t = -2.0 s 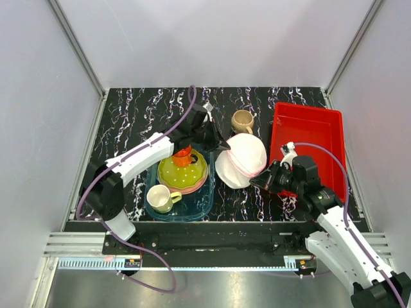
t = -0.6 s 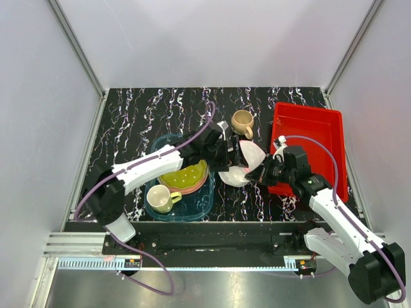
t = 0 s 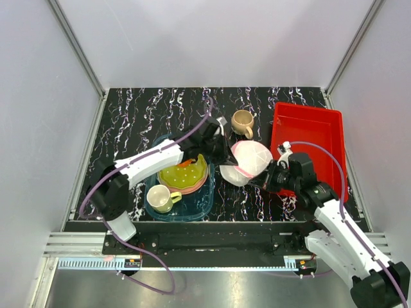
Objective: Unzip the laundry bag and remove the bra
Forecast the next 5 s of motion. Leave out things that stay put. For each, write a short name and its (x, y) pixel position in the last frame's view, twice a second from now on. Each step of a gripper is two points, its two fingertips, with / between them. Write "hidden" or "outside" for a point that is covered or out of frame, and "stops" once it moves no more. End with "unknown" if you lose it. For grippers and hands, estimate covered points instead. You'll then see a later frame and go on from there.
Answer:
white mesh laundry bag: (245, 163) (238, 170) (236, 169) (236, 173) stops
robot's left gripper: (237, 163)/(237, 163) (225, 154)/(238, 149) (228, 167)/(245, 164) (232, 167)/(232, 167) (229, 173)/(229, 173) (208, 156)/(227, 155) (216, 163)/(216, 163) (222, 151)/(222, 151) (219, 167)/(219, 167) (222, 168)/(222, 168) (222, 169)/(222, 169)
robot's right gripper: (250, 183)/(250, 183) (251, 187)/(251, 187) (247, 179)/(247, 179) (250, 186)/(251, 186) (243, 163)/(252, 166) (236, 163)/(248, 165) (245, 165)/(245, 165) (250, 152)/(252, 152) (232, 173)/(238, 174) (230, 170)/(243, 174) (234, 172)/(234, 172)

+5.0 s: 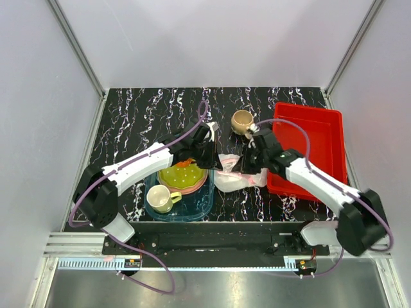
white mesh laundry bag: (239, 174) (240, 176) (243, 173) (247, 172) (252, 182) (258, 192) stops
white bra: hidden hidden (253, 135) (266, 127) (282, 130) (298, 134) (313, 145) stops
robot's left gripper: (222, 169)/(222, 169) (220, 174)/(220, 174) (222, 173)/(222, 173) (231, 172)/(231, 172) (241, 177)/(241, 177) (240, 178)/(240, 178) (238, 177)/(238, 177) (233, 179)/(233, 179) (231, 177)/(231, 177) stops
robot's right gripper: (234, 171)/(234, 171) (245, 149)/(245, 149) (272, 95)/(272, 95) (287, 82)/(287, 82) (258, 82)/(258, 82) (315, 74)/(315, 74) (304, 111)/(325, 122) (259, 147)/(262, 148) (243, 171)/(252, 173) (238, 174)/(254, 177) (251, 164)/(251, 164)

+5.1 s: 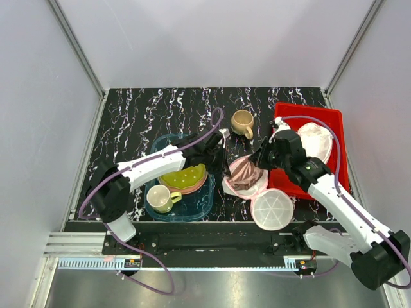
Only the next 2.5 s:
white mesh laundry bag: (258, 193) (253, 191) (252, 196) (249, 194) (243, 193) (241, 192)
pink satin bra: (246, 175) (242, 167) (269, 140) (294, 145) (302, 175) (305, 175)
robot's left gripper: (230, 175)/(230, 175) (225, 175)/(225, 175) (225, 175)/(225, 175) (224, 172)/(224, 172) (226, 165)/(226, 165) (210, 146)/(230, 150)
robot's right gripper: (250, 159)/(250, 159) (253, 145)/(253, 145) (284, 106)/(284, 106) (316, 130)/(316, 130) (298, 137)/(320, 149) (292, 131)/(313, 143)

